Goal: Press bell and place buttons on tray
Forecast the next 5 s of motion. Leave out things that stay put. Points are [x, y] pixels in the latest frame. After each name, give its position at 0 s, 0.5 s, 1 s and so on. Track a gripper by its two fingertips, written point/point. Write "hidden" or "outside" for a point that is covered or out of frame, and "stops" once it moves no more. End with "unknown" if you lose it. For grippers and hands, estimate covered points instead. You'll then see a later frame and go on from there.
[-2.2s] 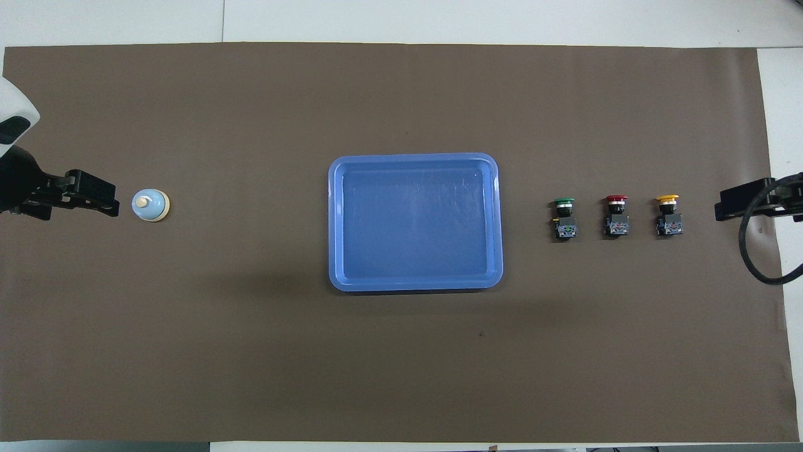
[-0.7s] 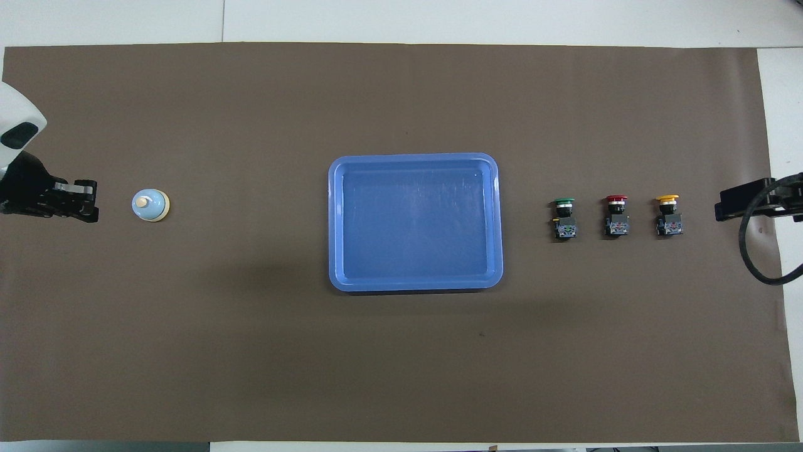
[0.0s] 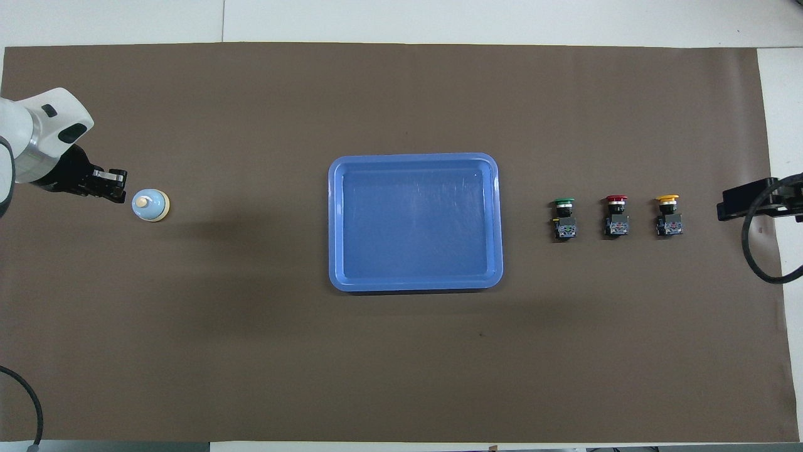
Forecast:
yellow push button: [669, 216] [669, 216] [669, 216] [669, 216] [669, 216] [669, 216] [669, 216] [669, 216] [664, 209] [652, 194] [529, 194]
robot's left gripper: [119, 198]/[118, 198] [124, 200]/[123, 200] [137, 206]/[136, 206] [143, 200]/[143, 200] [140, 201]/[139, 201] [117, 193]/[103, 192] [105, 211]/[49, 209] [93, 230]/[31, 233] [96, 228]/[33, 234] [93, 228]/[30, 234] [87, 224]/[24, 231]
robot's right gripper: [798, 212]/[724, 211] outside/[748, 213] outside/[746, 218] outside/[734, 221] outside/[739, 214] [784, 195]/[728, 196] [708, 192]/[662, 197] [697, 214]/[653, 220] [691, 215]/[658, 219] [672, 202]/[651, 203] [538, 205]/[517, 203]

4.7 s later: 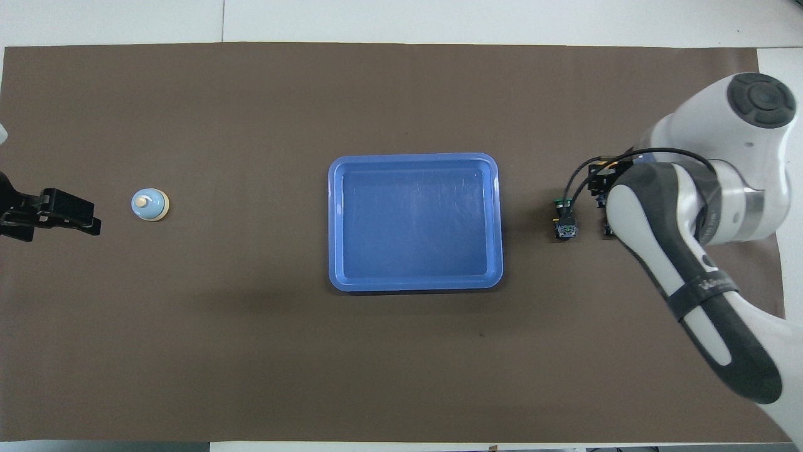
yellow push button: [609, 181] [484, 201] hidden hidden [465, 217] [465, 217] [465, 217] [465, 217] [465, 217] hidden hidden
red push button: [616, 216] [616, 216] [616, 216] hidden hidden [616, 216] [616, 216] [617, 213] [596, 196] hidden hidden
robot's left gripper: [93, 228]/[30, 234] [84, 221]/[20, 228] [82, 214]/[17, 221] stops
robot's right gripper: [630, 191]/[608, 190] [502, 215]/[481, 212] [476, 221]/[457, 219] [507, 214]/[462, 207] [615, 192]/[567, 188] [638, 213]/[593, 212] [644, 219]/[600, 219] [629, 223]/[606, 223] [619, 203]/[599, 203] [500, 208]/[478, 206] [442, 215]/[423, 213]

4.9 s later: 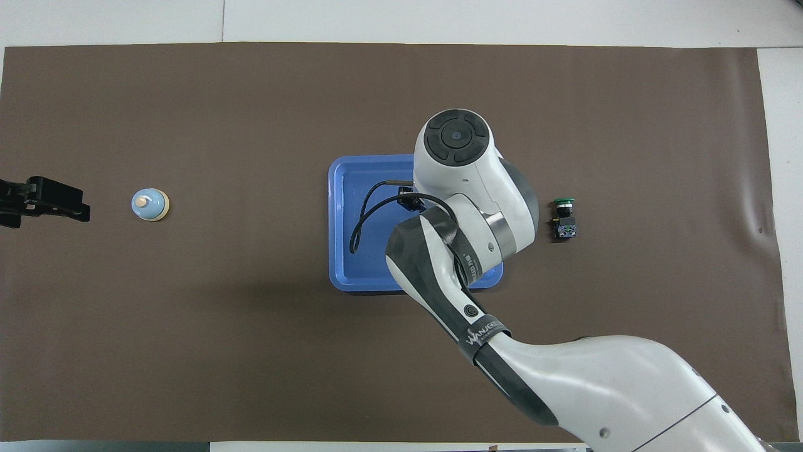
robot's right gripper: [447, 213]/[427, 211] [439, 219]/[420, 217] [463, 224]/[421, 219] [586, 204]/[537, 199] [598, 213]/[554, 210] [586, 222]/[543, 223] [574, 225]/[553, 225] [550, 208]/[530, 208] [437, 214]/[417, 210] [416, 225]/[397, 222] [406, 232]/[387, 229]

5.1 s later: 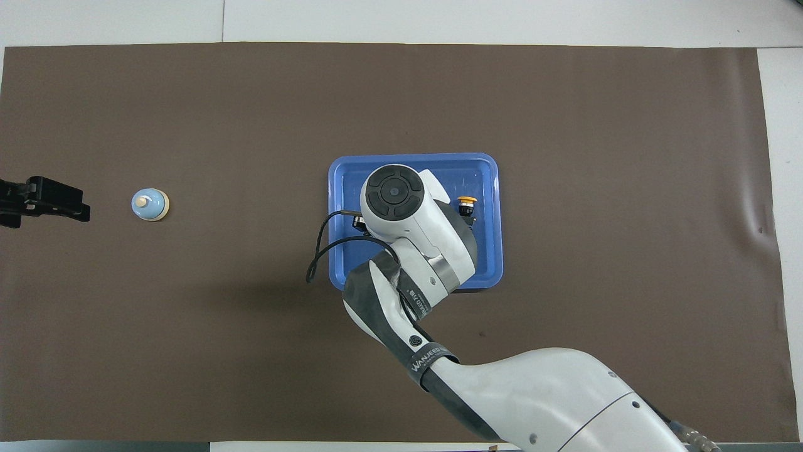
robot's left gripper: [82, 214]/[17, 221] [82, 214]/[17, 221] [82, 214]/[17, 221] [80, 214]/[15, 221] [76, 214]/[11, 222] [76, 223]/[33, 228] [66, 217]/[65, 217] [75, 205]/[75, 205] [101, 201]/[101, 201] [127, 204]/[126, 204] [139, 203]/[139, 203]
robot's right gripper: [407, 235]/[382, 231] [451, 214]/[405, 208] [600, 178]/[543, 179] [720, 191]/[656, 194] [744, 195]/[680, 195] [749, 193]/[683, 193] stops

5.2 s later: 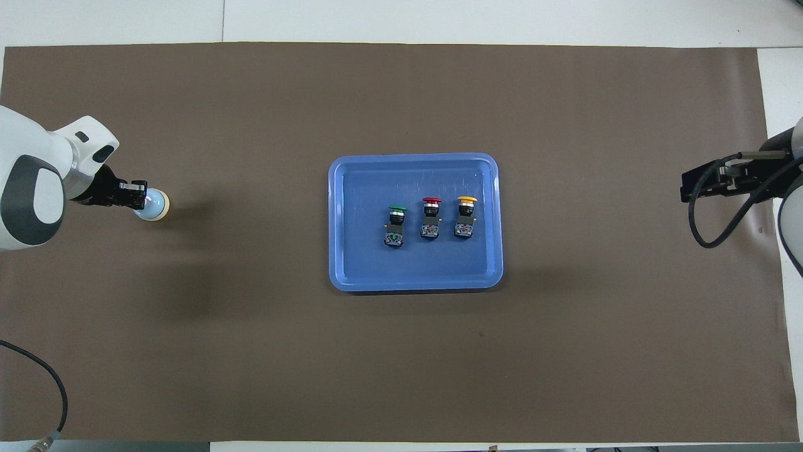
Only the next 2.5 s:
robot's left gripper: [139, 205]/[137, 205] [124, 208]/[82, 211] [102, 230]/[43, 232] stops

